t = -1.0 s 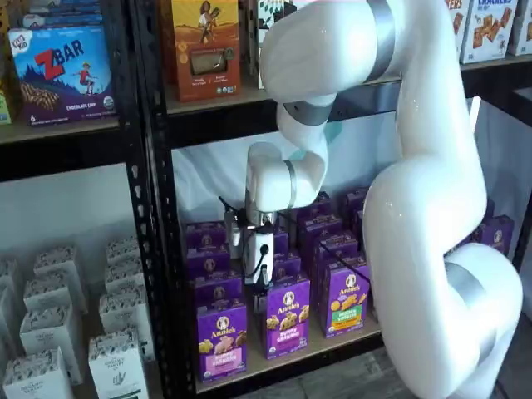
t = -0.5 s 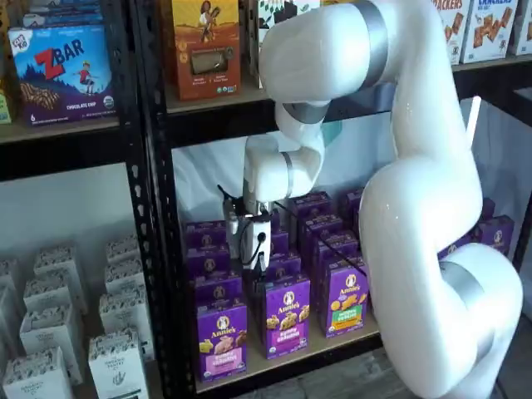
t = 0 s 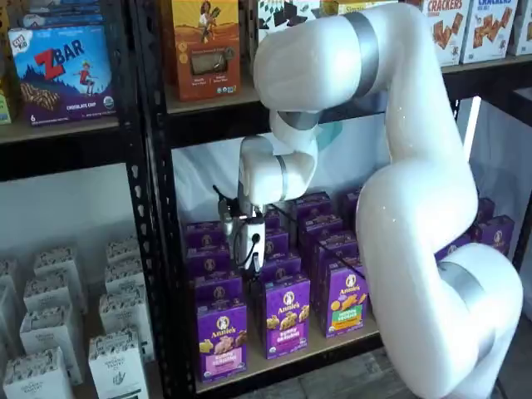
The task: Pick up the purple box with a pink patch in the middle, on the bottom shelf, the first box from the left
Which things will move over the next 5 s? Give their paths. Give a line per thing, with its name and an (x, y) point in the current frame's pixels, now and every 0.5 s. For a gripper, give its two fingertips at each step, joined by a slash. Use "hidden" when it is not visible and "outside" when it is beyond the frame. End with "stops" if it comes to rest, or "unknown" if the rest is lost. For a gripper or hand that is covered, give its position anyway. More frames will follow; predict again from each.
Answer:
robot gripper: (252, 298)/(248, 279) (249, 303)/(244, 284) (247, 309)/(242, 291) (245, 316)/(240, 297) (244, 323)/(239, 304) (242, 330)/(237, 311) (241, 333)/(236, 314) (239, 333)/(234, 315) (238, 332)/(234, 316) (238, 330)/(235, 318) (239, 328)/(237, 319)

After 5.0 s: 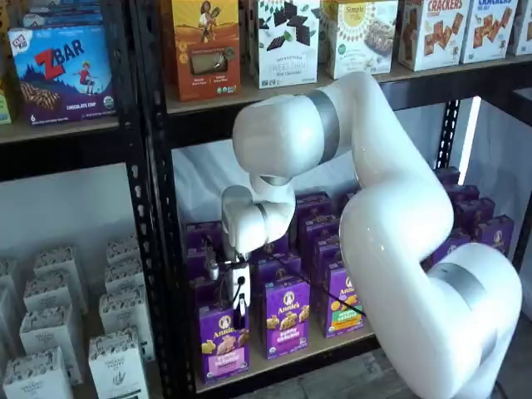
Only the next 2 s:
purple box with pink patch: (224, 342) (229, 345) (241, 343) (251, 332) (262, 320)
robot gripper: (239, 328)/(237, 319) (245, 330)/(243, 321) (257, 327)/(254, 318) (268, 314)/(265, 305) (279, 301)/(276, 293)

